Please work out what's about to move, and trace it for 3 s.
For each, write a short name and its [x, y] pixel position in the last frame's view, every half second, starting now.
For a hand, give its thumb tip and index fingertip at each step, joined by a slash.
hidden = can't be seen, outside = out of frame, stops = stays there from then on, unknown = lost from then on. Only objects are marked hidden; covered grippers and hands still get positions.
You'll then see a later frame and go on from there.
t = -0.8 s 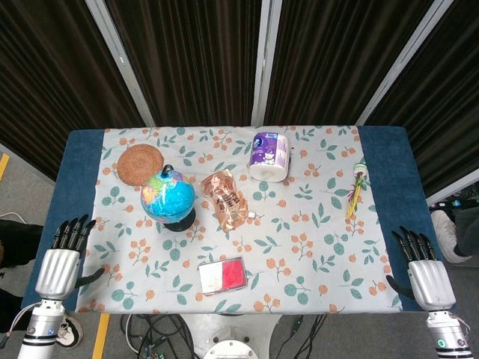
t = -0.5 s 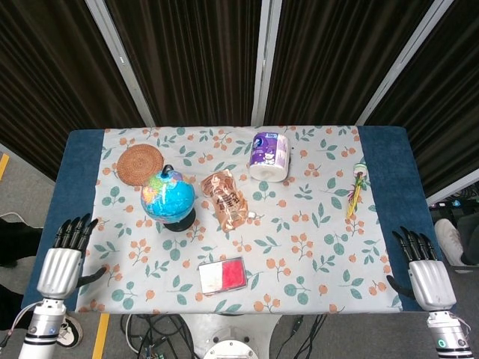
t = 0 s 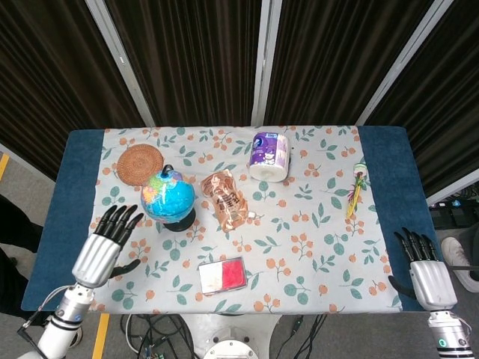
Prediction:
left hand: [139, 261]/[142, 214] [154, 257]/[162, 212] [156, 254]/[165, 209] [139, 251]/[141, 203] [142, 250]/[145, 203] [162, 253]/[172, 208] [164, 254]/[174, 209]

